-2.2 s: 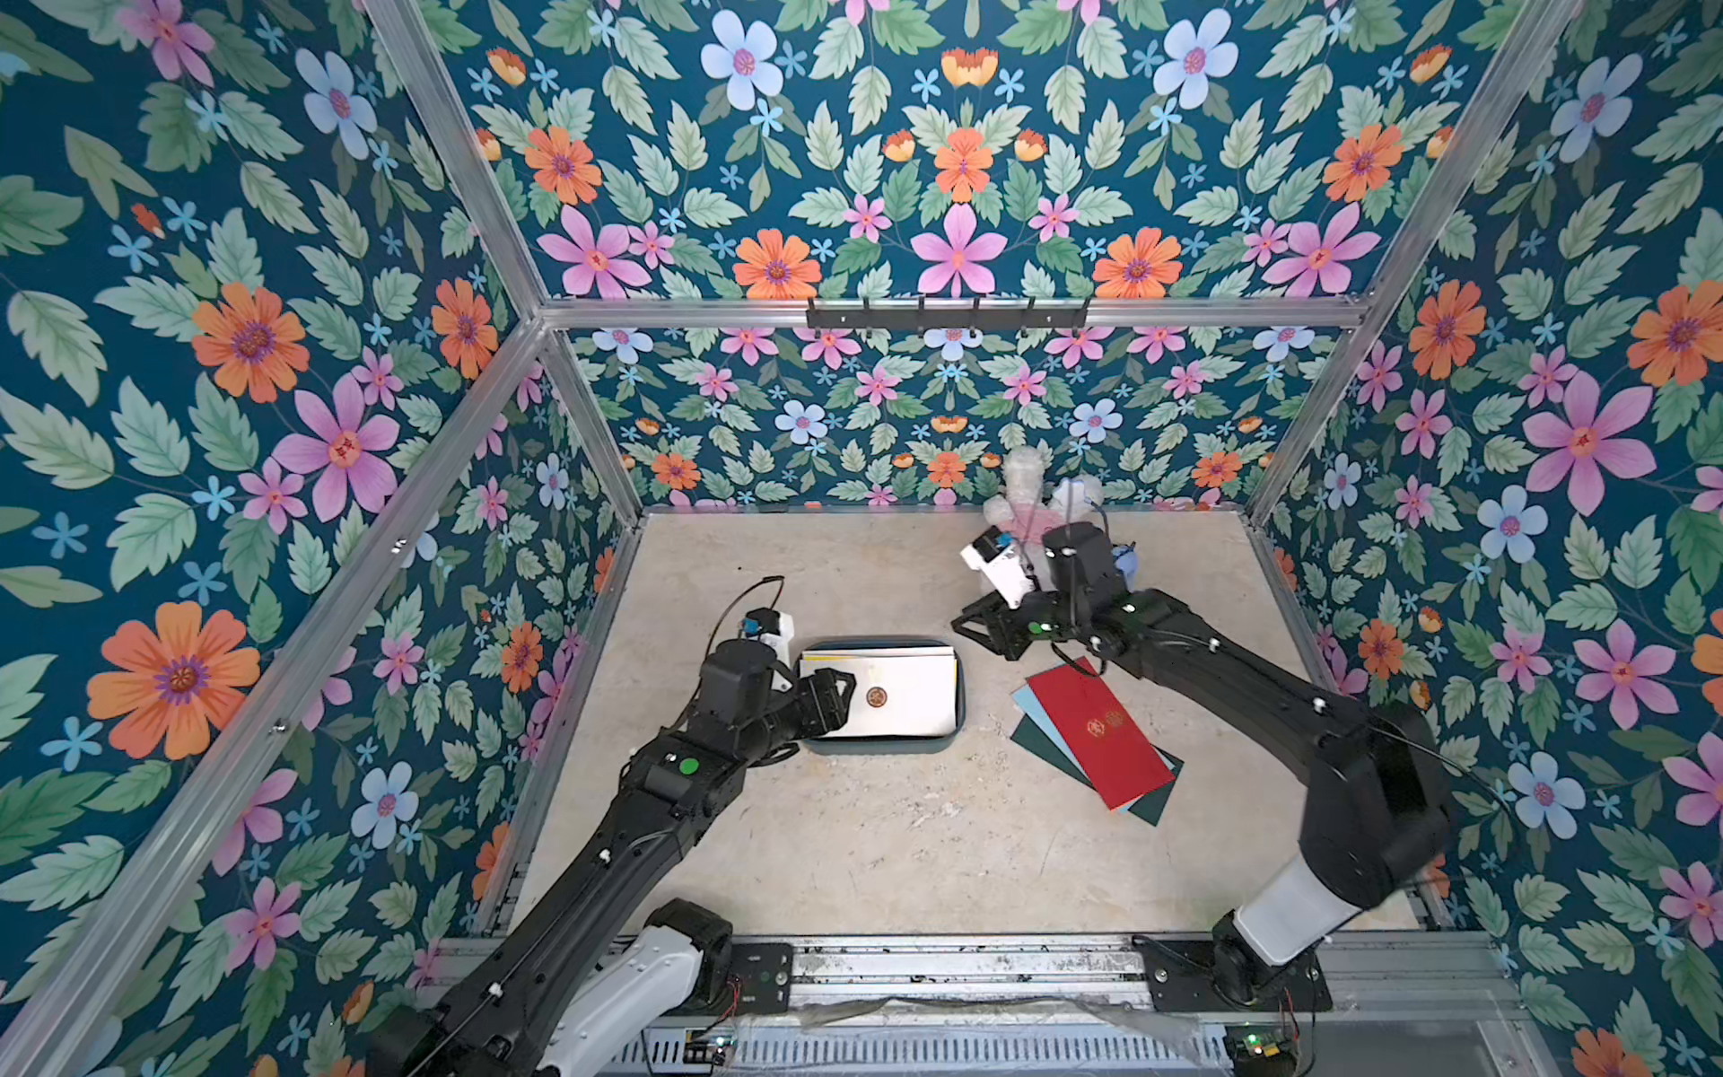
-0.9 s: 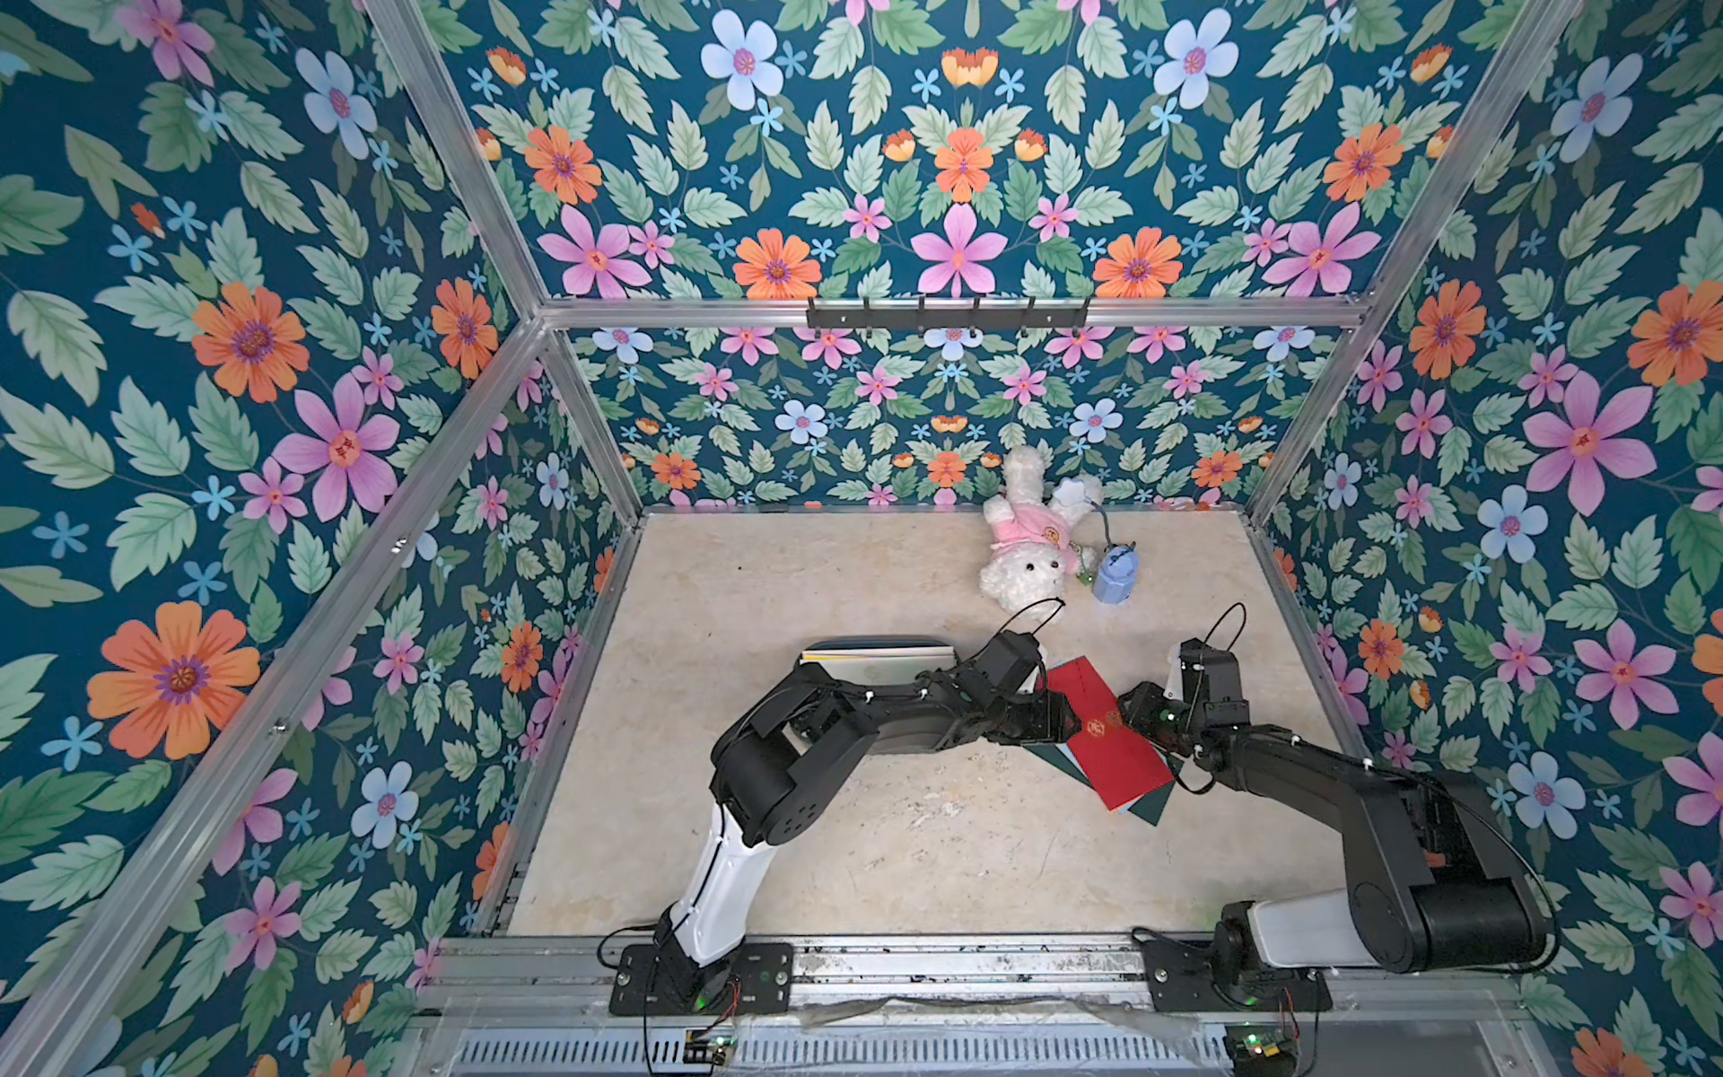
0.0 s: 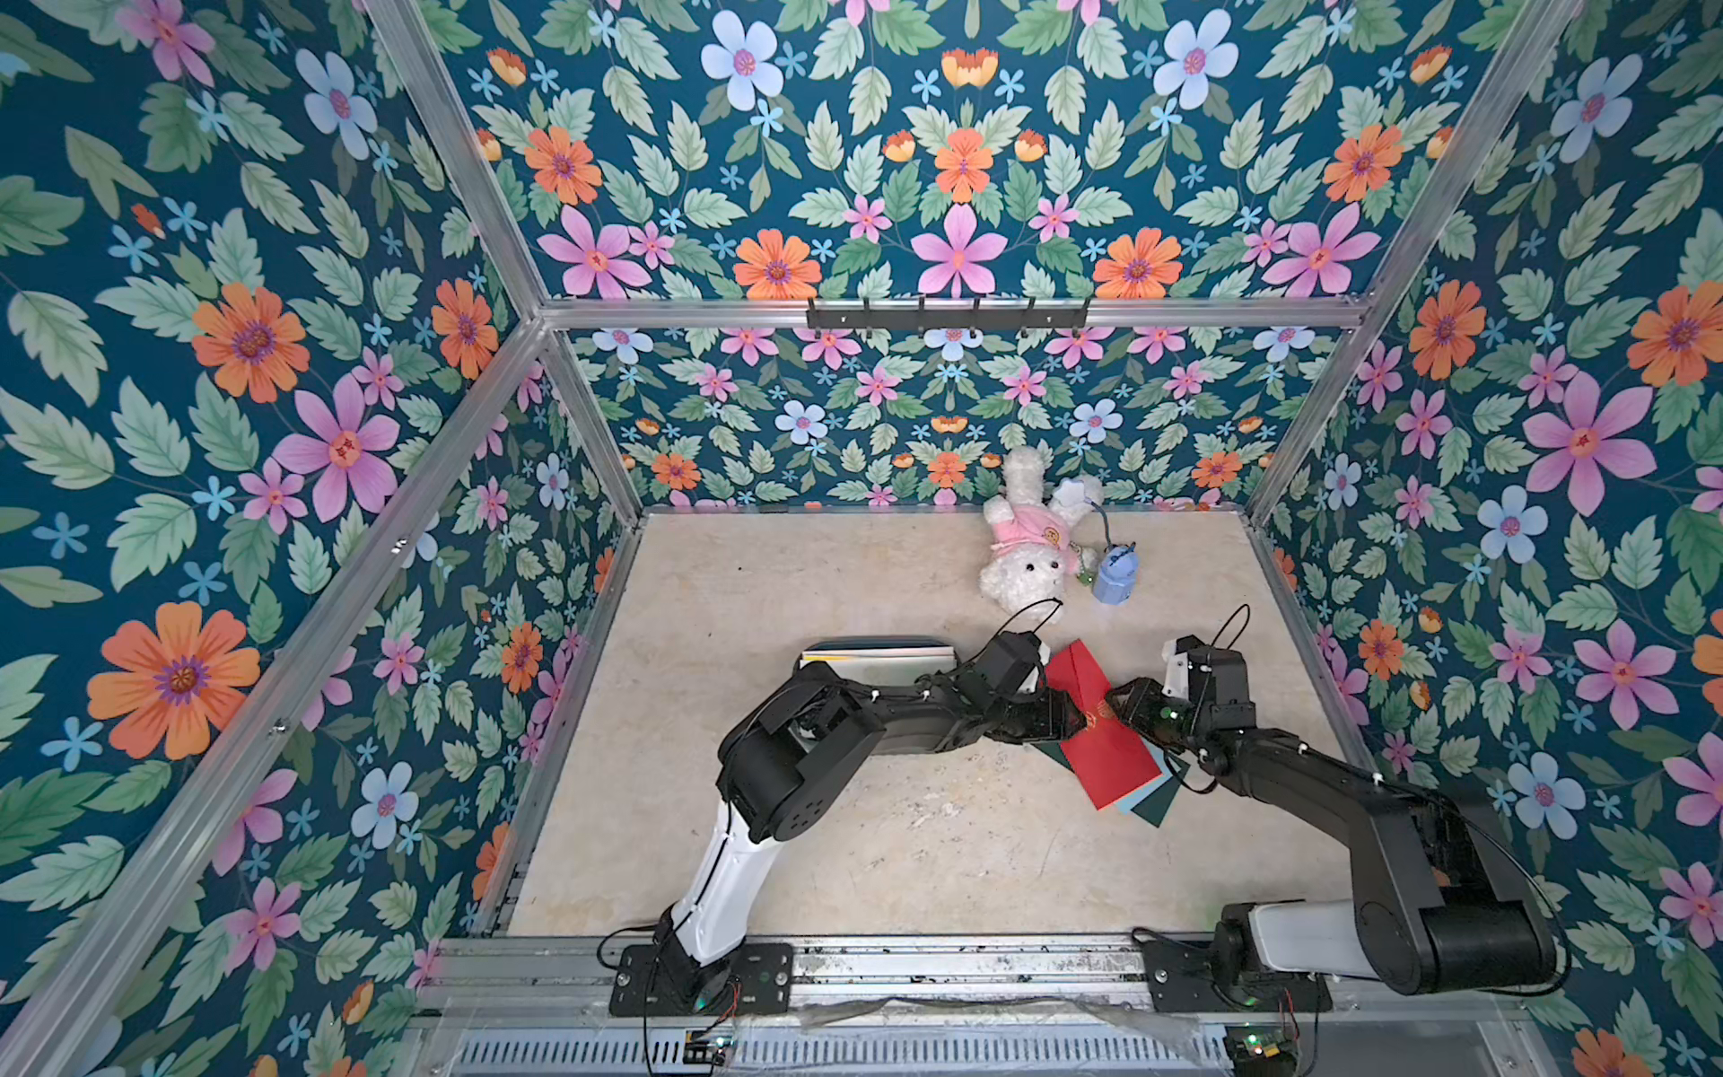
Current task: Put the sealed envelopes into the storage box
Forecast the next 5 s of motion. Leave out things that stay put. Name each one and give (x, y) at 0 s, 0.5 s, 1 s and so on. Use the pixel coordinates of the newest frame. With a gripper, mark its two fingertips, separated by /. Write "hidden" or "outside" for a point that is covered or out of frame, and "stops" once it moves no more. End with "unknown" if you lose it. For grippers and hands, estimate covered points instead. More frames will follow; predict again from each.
red envelope: (1093, 722) (1096, 724) (1089, 727) (1082, 730) (1077, 732) (1077, 728) (1084, 721) (1088, 658) (993, 616) (909, 646) (898, 687)
robot's left gripper: (1050, 724)/(1083, 721) (1050, 723)/(1083, 721) (1049, 722)/(1082, 719) (1048, 719)/(1081, 716) (1048, 718)/(1082, 715) (1048, 718)/(1082, 715) (1050, 718)/(1083, 715) (1043, 670)/(1081, 671) (796, 643)/(837, 630) (738, 673)/(785, 660) (732, 684)/(781, 672)
robot's right gripper: (1106, 696)/(1121, 706) (1106, 699)/(1120, 709) (1102, 717)/(1114, 727) (1100, 736)/(1104, 740) (1096, 718)/(1105, 728) (1090, 715)/(1096, 724) (1098, 728)/(1098, 728) (1120, 658)/(1121, 658) (1003, 608)/(1004, 608) (907, 635)/(907, 634) (903, 680)/(903, 680)

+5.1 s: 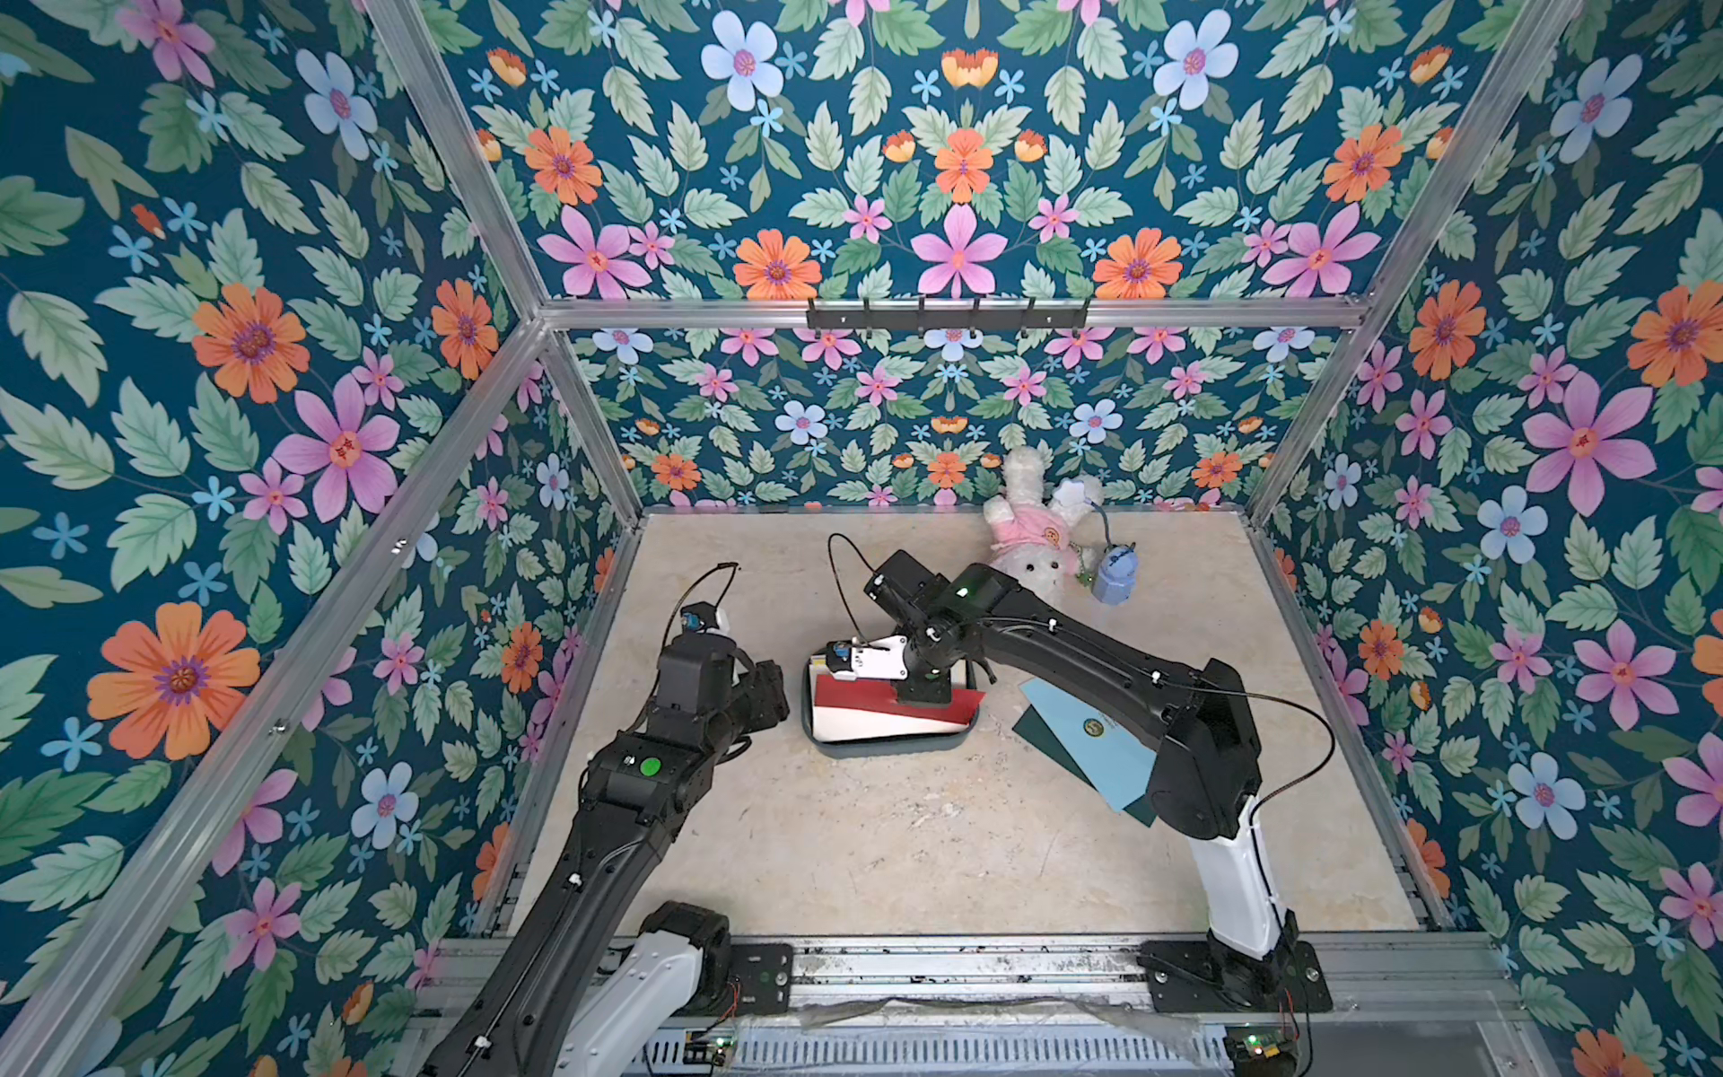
robot's left gripper: (731, 684)/(781, 672) (731, 686)/(781, 674) (731, 686)/(781, 673) (731, 686)/(782, 674) (774, 676)/(812, 664) (811, 645)/(838, 636) (809, 642)/(837, 633) (845, 617)/(879, 609) (1016, 702)/(1049, 700) (1038, 722)/(1069, 719) (1038, 709)/(1069, 705)
robot's right gripper: (904, 687)/(904, 687) (894, 692)/(894, 675) (870, 683)/(870, 682) (862, 684)/(863, 666) (907, 610)/(925, 596) (969, 666)/(989, 657) (994, 679)/(1014, 672) (1067, 658)/(1087, 659) (1120, 697)/(1137, 708) (1123, 714)/(1142, 727) (1109, 720)/(1125, 733)

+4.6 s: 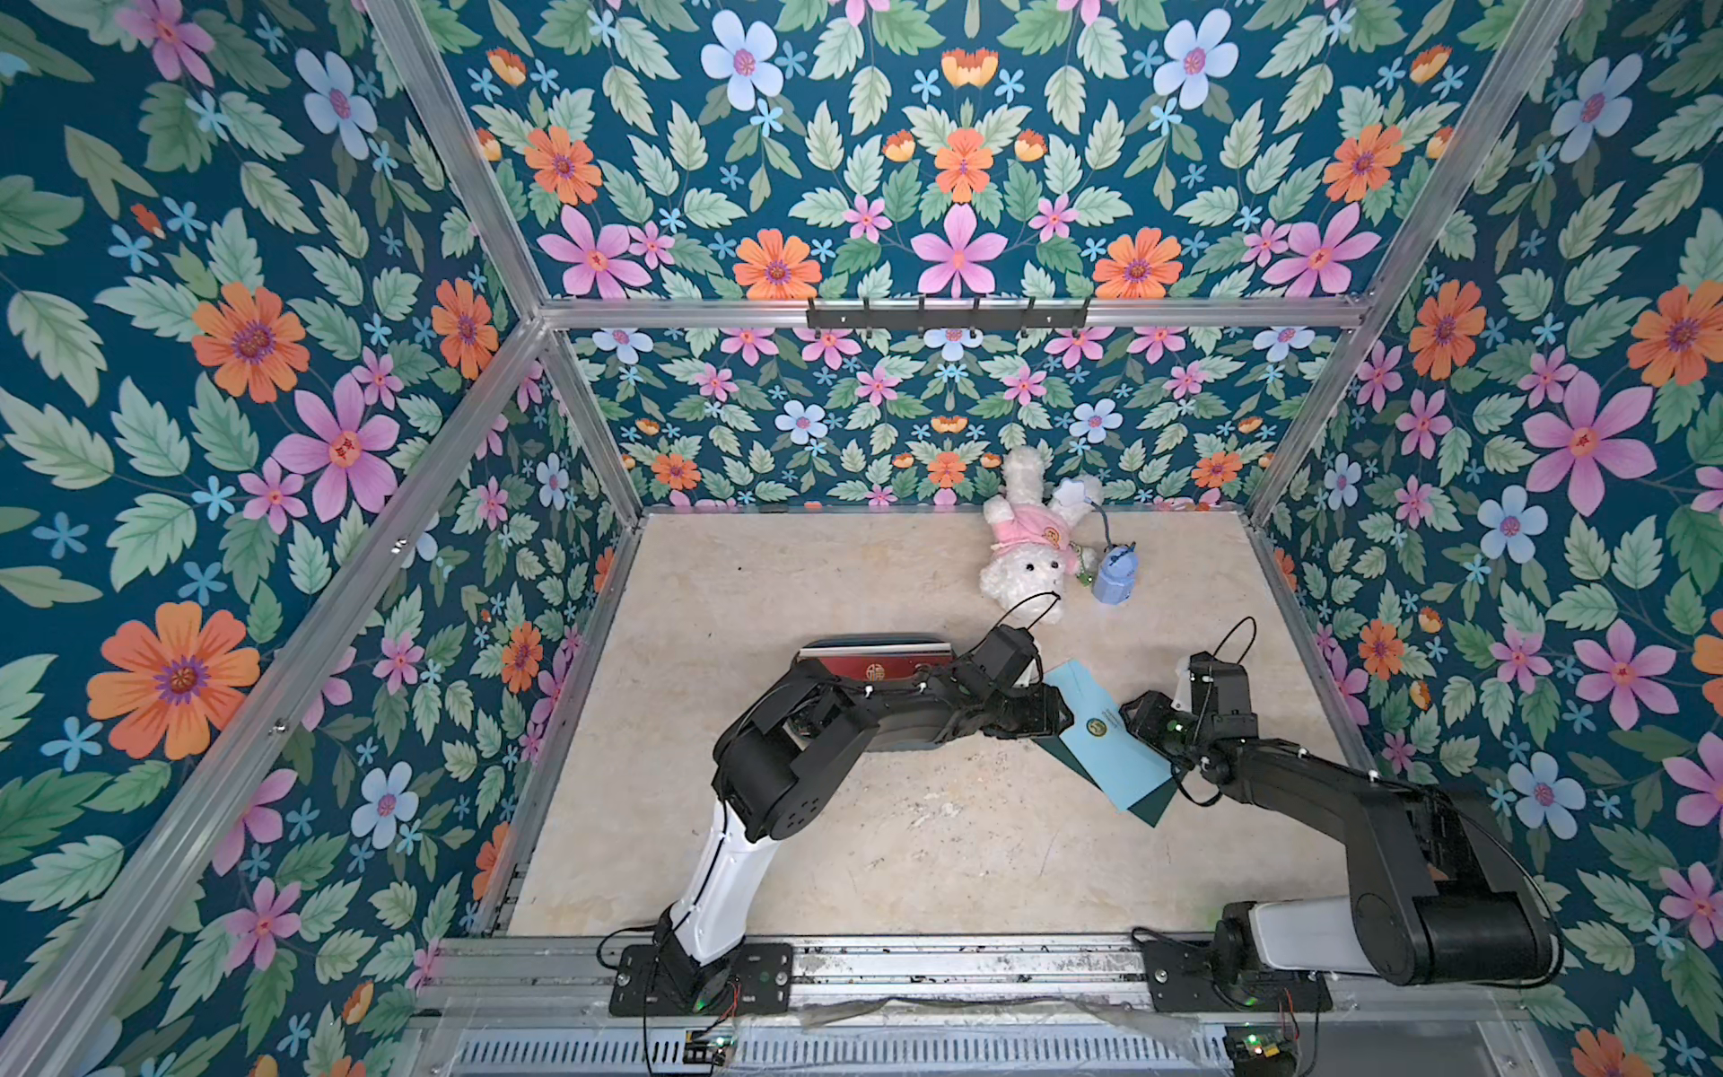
light blue envelope: (1098, 732) (1087, 729) (1080, 727) (1077, 727) (1071, 726) (1062, 718) (1058, 714) (1057, 710) (1051, 708) (1056, 714) (1081, 717)
robot's right gripper: (1122, 711)/(1141, 725) (1105, 724)/(1121, 737) (1114, 713)/(1131, 726) (1104, 707)/(1119, 719) (1089, 711)/(1102, 723) (1090, 687)/(1100, 699) (1085, 694)/(1092, 705) (1088, 676)/(1091, 690) (1088, 680)/(1091, 695) (1082, 678)/(1086, 694) (1088, 704)/(1088, 704)

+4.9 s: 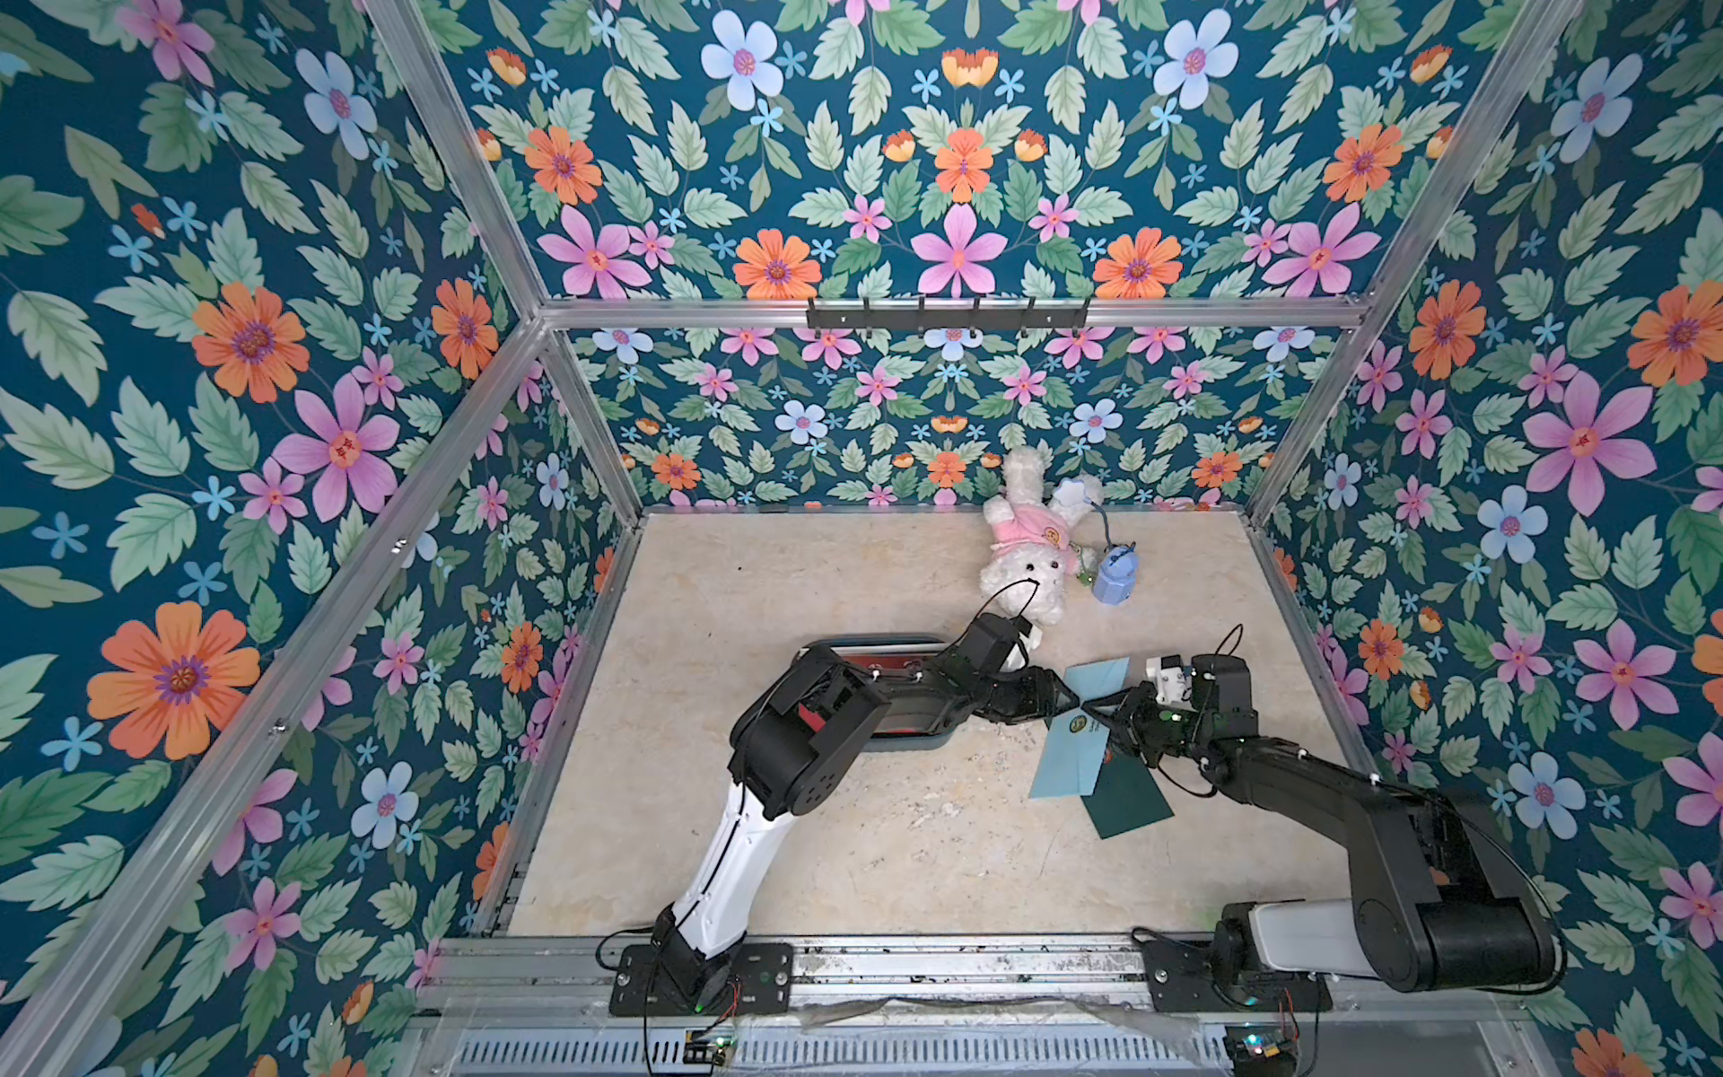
light blue envelope: (1080, 727) (1088, 676) (975, 625) (894, 630) (878, 674) (877, 697) stops
robot's left gripper: (1050, 709)/(1075, 703) (1028, 651)/(1060, 649) (815, 649)/(850, 635) (740, 679)/(781, 663) (731, 693)/(774, 677) (729, 694)/(773, 678) (730, 696)/(774, 681) (730, 696)/(774, 681) (731, 697)/(775, 682) (732, 697)/(776, 682) (784, 696)/(822, 685)
robot's right gripper: (1083, 704)/(1087, 713) (1092, 661)/(1093, 661) (974, 596)/(975, 595) (879, 634)/(879, 633) (868, 678)/(868, 677) (866, 701)/(866, 692) (867, 690)/(867, 689) (861, 692)/(861, 691) (866, 703)/(866, 702) (869, 663)/(870, 642) (924, 617)/(937, 602)

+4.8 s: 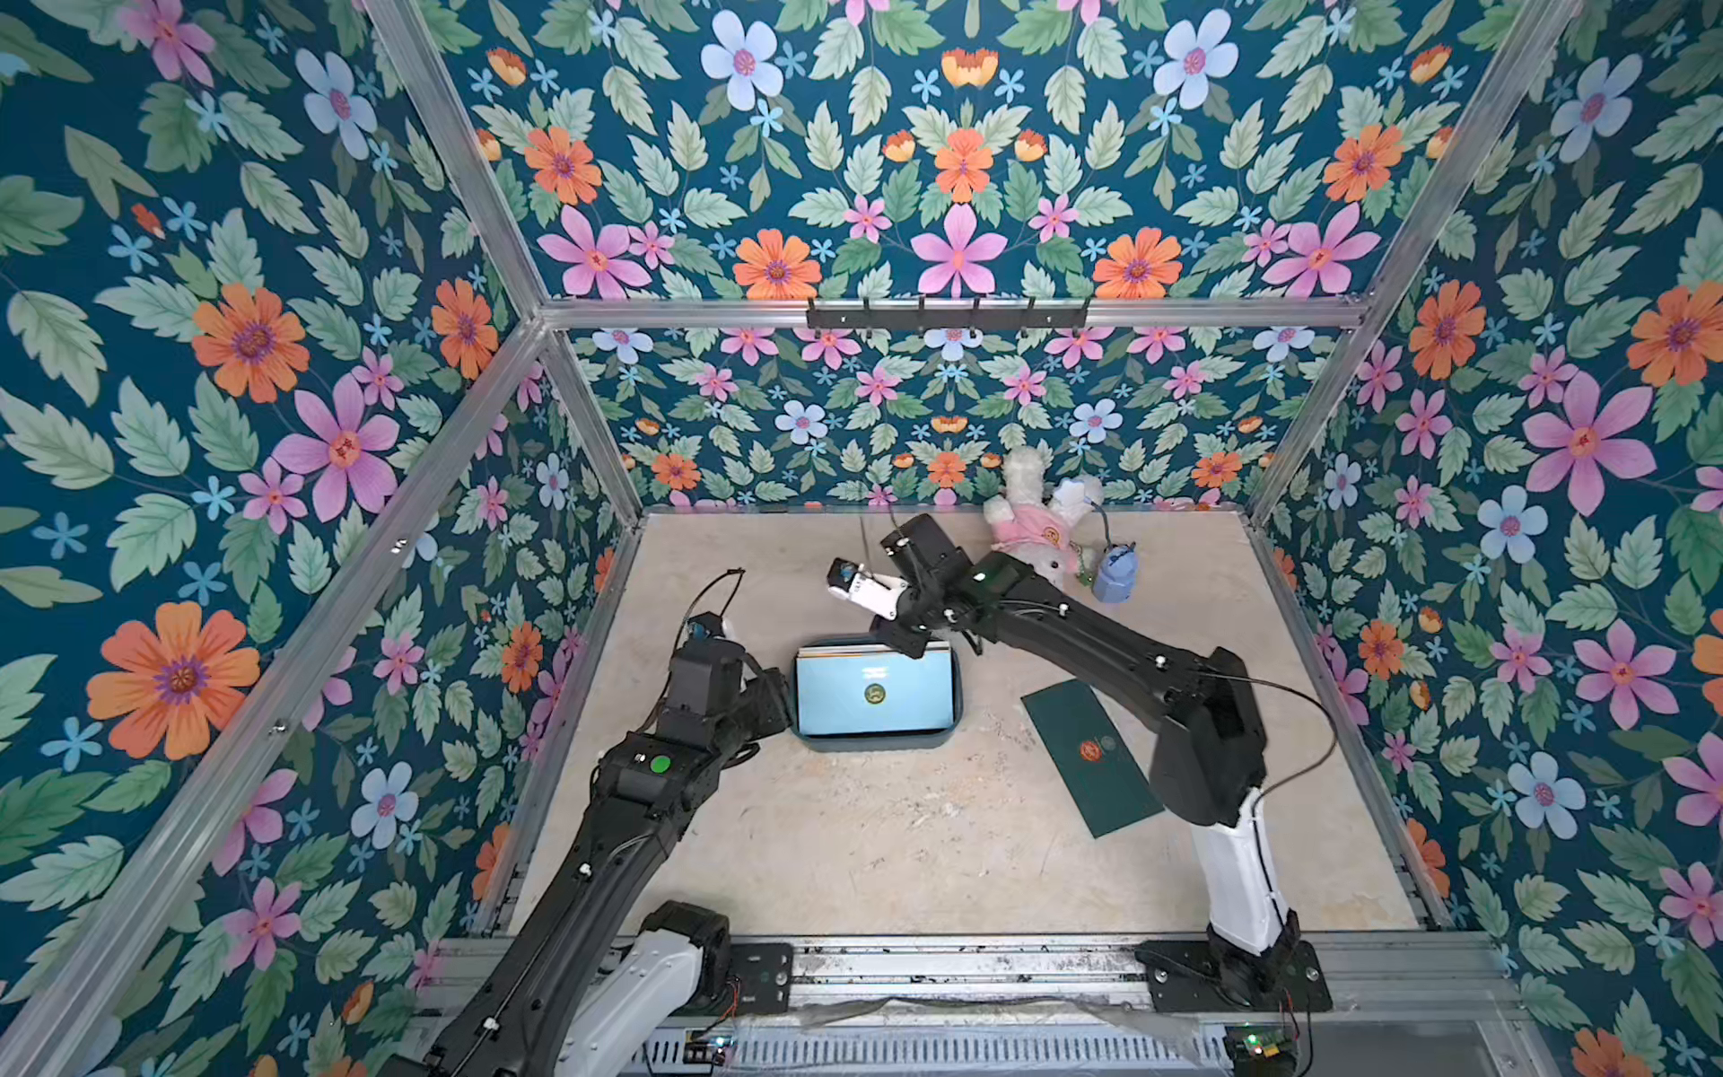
dark green envelope: (1090, 754) (1090, 754) (1091, 754) (1086, 754) (1063, 752) (1051, 742) stops
robot's left gripper: (746, 696)/(789, 682) (924, 719)/(960, 717) (1022, 740)/(1055, 740) (1039, 733)/(1071, 733) (1029, 710)/(1061, 708) stops
robot's right gripper: (876, 630)/(884, 612) (1068, 658)/(1086, 659) (1118, 719)/(1136, 729) (1102, 720)/(1119, 730) (1085, 732)/(1100, 743) (1079, 712)/(1092, 724) (1072, 699)/(1080, 711) (1072, 709)/(1080, 722) (1079, 731)/(1088, 746) (1080, 729)/(1088, 745) (1084, 706)/(1086, 721)

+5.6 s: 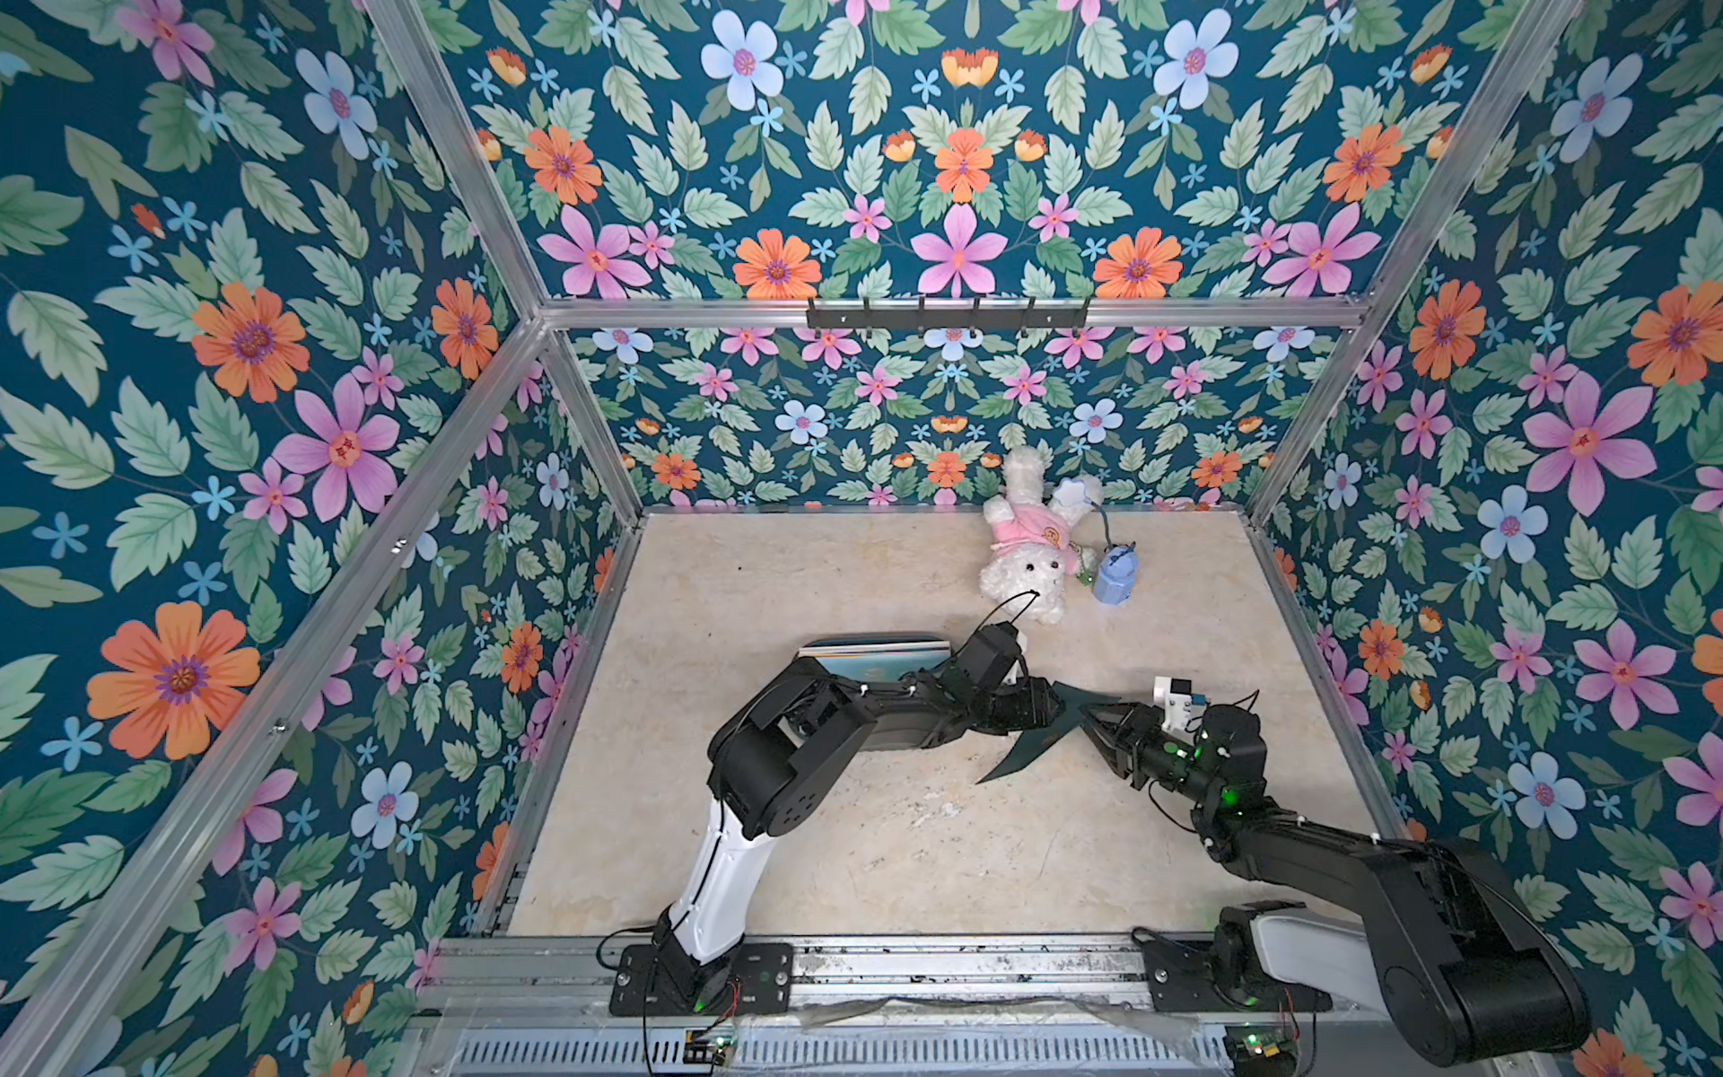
dark green envelope: (1044, 730) (1044, 734) (1050, 753) (1053, 767) (1053, 767) (1044, 767) (1044, 770) (1044, 772) (1048, 764) (1064, 751) (1074, 749)
robot's left gripper: (1033, 715)/(1063, 710) (1035, 714)/(1064, 709) (1035, 714)/(1064, 708) (1039, 720)/(1068, 715) (1038, 719)/(1067, 715) (1038, 720)/(1067, 715) (1036, 722)/(1066, 718) (1015, 730)/(1048, 728) (1008, 751)/(1042, 751) (1023, 752)/(1056, 752) (1030, 744)/(1059, 745)
robot's right gripper: (1079, 707)/(1081, 722) (1078, 725)/(1084, 740) (1082, 747)/(1089, 764) (1086, 758)/(1092, 776) (1107, 751)/(1119, 769) (1093, 751)/(1103, 768) (1088, 729)/(1094, 747) (1110, 760)/(1125, 778) (1092, 718)/(1105, 734) (1103, 726)/(1122, 739) (1099, 748)/(1121, 758)

